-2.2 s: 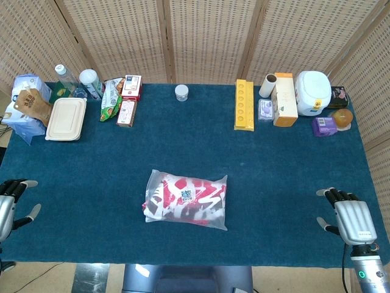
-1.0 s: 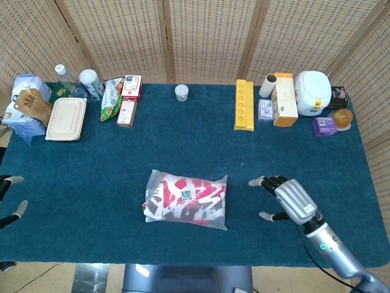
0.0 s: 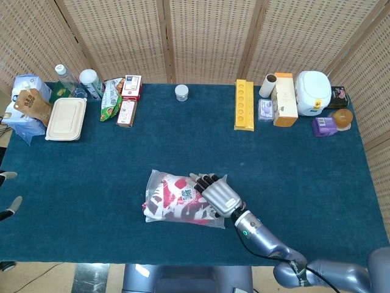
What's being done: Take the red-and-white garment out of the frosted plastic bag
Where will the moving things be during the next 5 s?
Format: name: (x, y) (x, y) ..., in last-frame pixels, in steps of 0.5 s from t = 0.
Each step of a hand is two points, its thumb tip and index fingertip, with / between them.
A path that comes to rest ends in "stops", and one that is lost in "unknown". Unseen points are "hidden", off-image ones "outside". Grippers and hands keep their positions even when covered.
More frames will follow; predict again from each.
frosted plastic bag: (185, 199) (185, 195) (184, 195) (184, 195) (187, 195) (191, 195) (191, 200) (187, 204) (189, 203) (193, 201) (195, 198)
left hand: (21, 197)/(16, 175) (21, 197)/(16, 175) (19, 198)/(15, 175) (18, 199)/(13, 177) (28, 199)/(25, 176) (51, 192)/(54, 170) (89, 186)/(98, 165) (126, 191)/(136, 172) (146, 204)/(157, 182) (145, 209)/(156, 188) (138, 205)/(148, 185)
right hand: (212, 215)/(191, 175) (213, 197)/(189, 164) (205, 204)/(175, 173) (200, 203)/(175, 176) (197, 201)/(181, 181) (207, 198)/(191, 177) (211, 203)/(194, 183) (208, 206)/(190, 185) (210, 204)/(192, 184) (214, 201)/(197, 181) (216, 199)/(199, 178)

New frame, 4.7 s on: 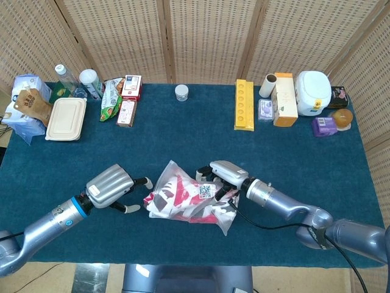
frosted plastic bag: (194, 199) (195, 197) (195, 198) (194, 201) (196, 199) (196, 196) (194, 192) (192, 189) (190, 193) (196, 192) (204, 189)
red-and-white garment: (191, 200) (192, 197) (192, 199) (192, 202) (194, 201) (194, 197) (193, 194) (190, 190) (188, 194) (194, 192) (201, 189)
left hand: (140, 208)/(151, 187) (137, 204)/(146, 184) (144, 203)/(155, 183) (149, 202)/(161, 181) (152, 205)/(167, 181) (156, 203)/(170, 180) (157, 201)/(171, 178) (155, 197)/(167, 176) (153, 197)/(165, 176) (158, 197)/(168, 180) (166, 194)/(174, 178)
right hand: (216, 200)/(199, 179) (217, 198)/(200, 177) (217, 200)/(199, 179) (217, 202)/(199, 182) (218, 200)/(201, 180) (218, 195)/(202, 175) (217, 191)/(201, 171) (214, 190)/(200, 169) (210, 194)/(198, 173) (213, 193)/(203, 174) (222, 190)/(208, 163)

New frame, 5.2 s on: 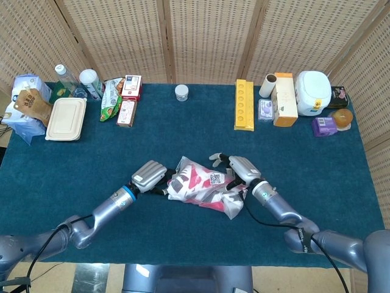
frosted plastic bag: (207, 187) (211, 185) (213, 184) (213, 184) (215, 185) (215, 185) (216, 185) (217, 186) (217, 187) (218, 189) (221, 189)
red-and-white garment: (204, 188) (208, 184) (210, 184) (210, 184) (211, 184) (212, 184) (213, 184) (214, 186) (213, 187) (210, 187) (204, 186)
left hand: (169, 193)/(176, 177) (172, 186)/(180, 172) (174, 184)/(182, 169) (175, 183)/(183, 169) (176, 183)/(184, 169) (177, 183)/(185, 169) (177, 184)/(185, 170) (178, 185)/(185, 171) (177, 185)/(183, 172) (170, 181)/(176, 171) (163, 178)/(166, 170)
right hand: (225, 189)/(210, 158) (236, 185)/(229, 152) (253, 190)/(243, 165) (258, 201)/(248, 182) (250, 210)/(240, 197) (244, 212)/(233, 204) (239, 213)/(230, 207) (236, 214)/(229, 209) (239, 214)/(232, 209) (248, 214)/(242, 208) (255, 212)/(248, 206)

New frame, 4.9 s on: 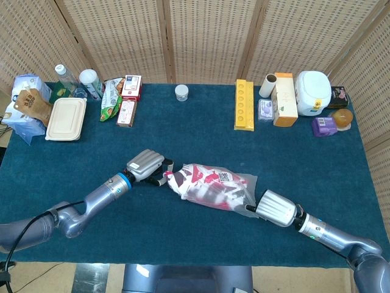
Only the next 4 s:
frosted plastic bag: (220, 189) (225, 189) (237, 184) (244, 187) (243, 184) (238, 176) stops
red-and-white garment: (207, 186) (196, 184) (182, 175) (174, 180) (168, 183) stops
left hand: (166, 179)/(169, 172) (151, 173)/(154, 165) (136, 164)/(138, 156) (130, 165)/(132, 157) (121, 172)/(130, 146) (110, 175)/(114, 134) (92, 179)/(91, 138) (63, 189)/(61, 161) (54, 214)/(49, 185)
right hand: (253, 213)/(246, 207) (263, 209)/(257, 203) (276, 204)/(270, 198) (285, 205)/(278, 198) (288, 207)/(279, 193) (282, 212)/(281, 183) (284, 208)/(283, 165) (308, 184)/(321, 178) (320, 197)/(333, 193)

